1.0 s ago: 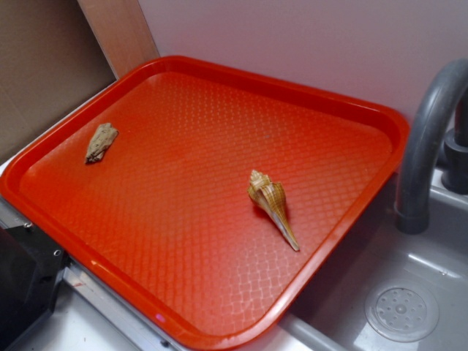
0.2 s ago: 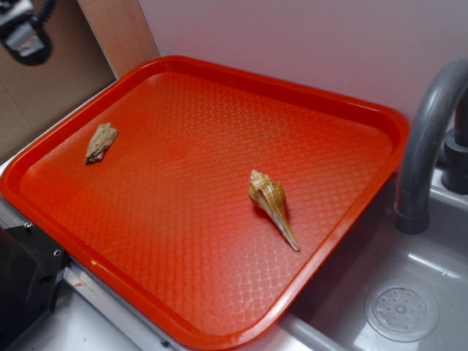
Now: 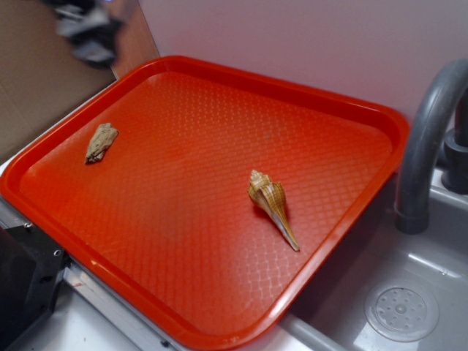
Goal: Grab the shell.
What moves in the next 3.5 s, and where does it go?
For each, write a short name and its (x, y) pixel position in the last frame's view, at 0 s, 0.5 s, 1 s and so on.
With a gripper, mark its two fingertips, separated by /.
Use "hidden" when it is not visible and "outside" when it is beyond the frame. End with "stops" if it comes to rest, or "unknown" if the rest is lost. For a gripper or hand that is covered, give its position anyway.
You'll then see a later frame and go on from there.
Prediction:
tan spiral seashell: (271, 203) (271, 203) (271, 203) (271, 203) (272, 202) (279, 199) (234, 141) (175, 70)
black robot gripper: (110, 59)/(124, 1) (197, 112)/(225, 56) (211, 174)/(263, 145) (231, 181)/(283, 165) (261, 206)/(308, 193) (280, 215)/(317, 204) (238, 160)/(266, 141) (183, 94)/(205, 63)

